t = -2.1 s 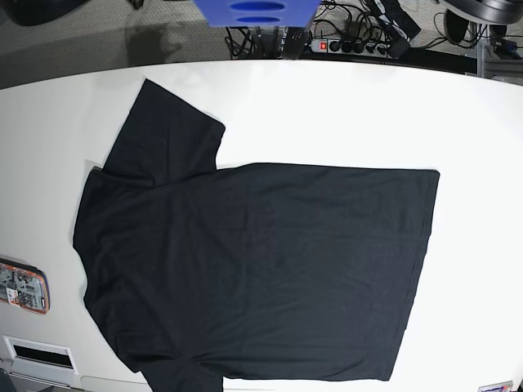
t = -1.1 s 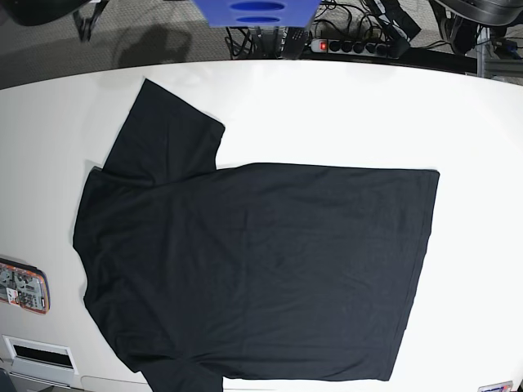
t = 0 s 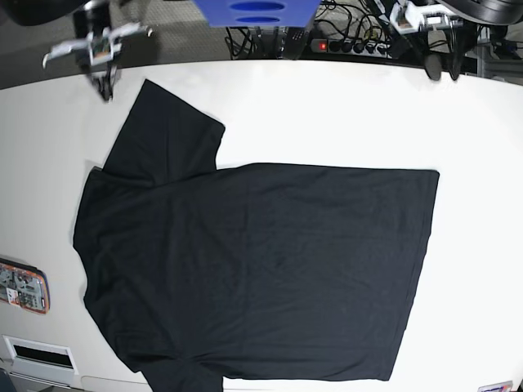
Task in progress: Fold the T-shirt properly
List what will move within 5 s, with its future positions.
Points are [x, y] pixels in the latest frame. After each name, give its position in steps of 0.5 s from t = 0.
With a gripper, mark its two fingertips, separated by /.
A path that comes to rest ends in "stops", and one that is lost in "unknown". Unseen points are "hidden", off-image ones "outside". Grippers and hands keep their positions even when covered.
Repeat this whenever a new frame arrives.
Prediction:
robot's left gripper: [445, 82]/[429, 84] [467, 139]/[451, 142] [458, 191]/[445, 191] [448, 186]/[435, 181] [447, 187]/[435, 182] [446, 184]/[433, 180] [436, 183]/[424, 177] [432, 178]/[422, 166] [420, 172]/[416, 157] [420, 186]/[417, 171] [411, 192]/[409, 178]
robot's right gripper: [102, 103]/[101, 103] [148, 127]/[132, 136] [148, 111]/[136, 123] [167, 89]/[156, 103] [148, 123]/[137, 136] [152, 118]/[152, 119] stops

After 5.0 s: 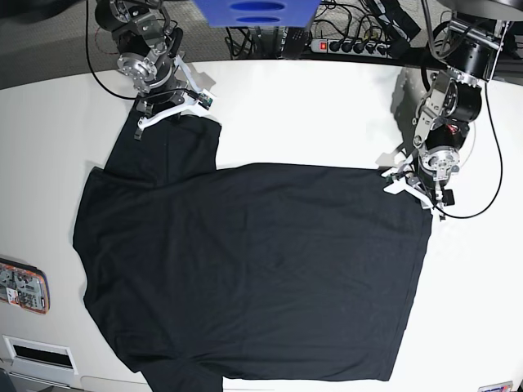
robot's left gripper: [411, 192]/[409, 178] [410, 182]/[410, 182] [392, 179]/[392, 179] [398, 163]/[398, 163] [422, 169]/[419, 149] [407, 193]/[407, 173] [392, 197]/[391, 177] [389, 191]/[389, 188] [380, 184]/[380, 183] [396, 191]/[395, 189] [421, 221]/[420, 219]
robot's right gripper: [154, 118]/[154, 119] [154, 118]/[154, 119] [155, 117]/[154, 118] [155, 117]/[154, 118] [155, 117]/[154, 118] [155, 117]/[154, 118] [155, 117]/[154, 118] [156, 116]/[155, 117] [156, 117]/[155, 118] [142, 133]/[141, 134] [134, 158]/[133, 159]

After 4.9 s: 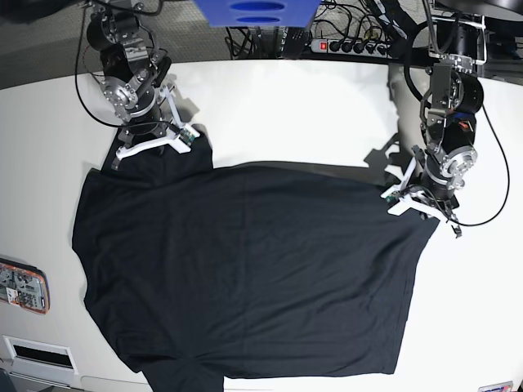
black T-shirt: [241, 265] [241, 270] [242, 279] [242, 290] [241, 293] [240, 296] stops
robot's left gripper: [419, 220]/[419, 219] [422, 225]/[421, 223] [421, 245]/[420, 243] [382, 267]/[381, 265] [392, 275]/[391, 274] [410, 277]/[409, 275] [413, 280]/[412, 279] [403, 286]/[402, 284] stops
robot's right gripper: [134, 153]/[133, 154] [124, 186]/[123, 186] [116, 234]/[115, 235] [120, 279]/[119, 280] [119, 281]/[118, 282] [109, 273]/[108, 274] [103, 274]/[102, 274] [109, 267]/[108, 267] [113, 272]/[113, 273] [120, 283]/[119, 284] [112, 298]/[87, 309]

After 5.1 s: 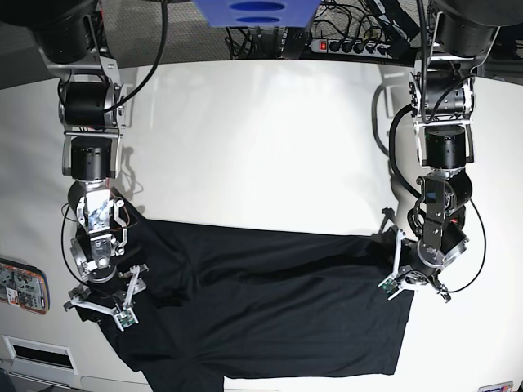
robot's left gripper: [401, 285]/[400, 284] [400, 289]/[399, 287] [397, 301]/[396, 299] [436, 337]/[411, 304] [425, 346]/[377, 337] [407, 299]/[364, 286] [373, 283]/[332, 262] [344, 257]/[307, 231] [316, 264]/[283, 230] [316, 257]/[280, 224] [328, 259]/[292, 227]
robot's right gripper: [112, 298]/[85, 309] [111, 312]/[82, 323] [113, 307]/[84, 318] [120, 261]/[93, 273] [145, 291]/[114, 296] [162, 289]/[133, 288] [162, 285]/[134, 284] [176, 289]/[148, 287] [198, 303]/[165, 309] [186, 309]/[153, 316] [184, 309]/[150, 316]

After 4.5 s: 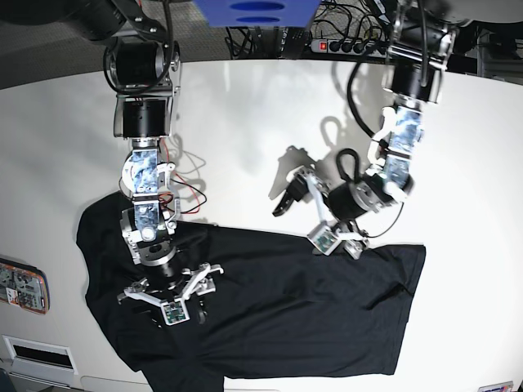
robot's left gripper: [316, 257]/[280, 224] [328, 259]/[292, 227] [326, 253]/[291, 222] [307, 249]/[276, 211] [272, 258]/[252, 215] [252, 247]/[236, 203] [249, 243]/[230, 199] [243, 238]/[230, 206] [319, 260]/[301, 240] [400, 292]/[376, 280] [406, 299]/[384, 290]
robot's right gripper: [186, 309]/[153, 316] [184, 309]/[150, 316] [183, 309]/[150, 316] [187, 321]/[152, 323] [179, 338]/[146, 344] [200, 322]/[169, 330] [201, 320]/[172, 328] [200, 327]/[170, 336] [150, 353]/[114, 348] [145, 333]/[110, 329] [158, 292]/[127, 291]

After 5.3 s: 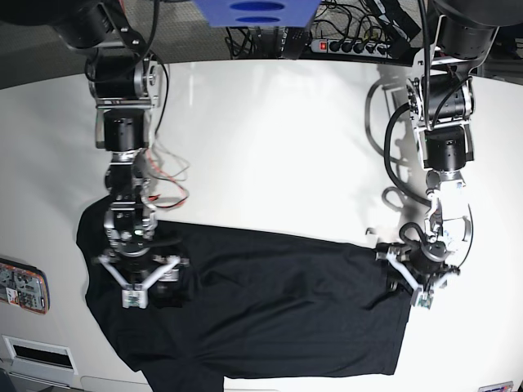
black T-shirt: [239, 300] [239, 300] [238, 298] [237, 292] [238, 278] [254, 247] [253, 229] [252, 204] [252, 179] [251, 176] [250, 180]
robot's left gripper: [414, 297]/[392, 293] [402, 277]/[382, 272] [403, 271]/[382, 267] [406, 252]/[386, 248] [410, 229]/[389, 223] [430, 183]/[408, 178] [435, 165]/[414, 161] [427, 124]/[404, 120] [430, 105]/[407, 101] [431, 101]/[408, 97] [429, 118]/[406, 114]
robot's right gripper: [153, 276]/[123, 273] [145, 257]/[117, 255] [152, 239]/[124, 236] [151, 216]/[124, 212] [145, 202]/[117, 200] [148, 174]/[120, 174] [140, 144]/[111, 144] [135, 117]/[105, 117] [132, 96]/[102, 97] [130, 95]/[100, 97] [121, 101]/[90, 102]

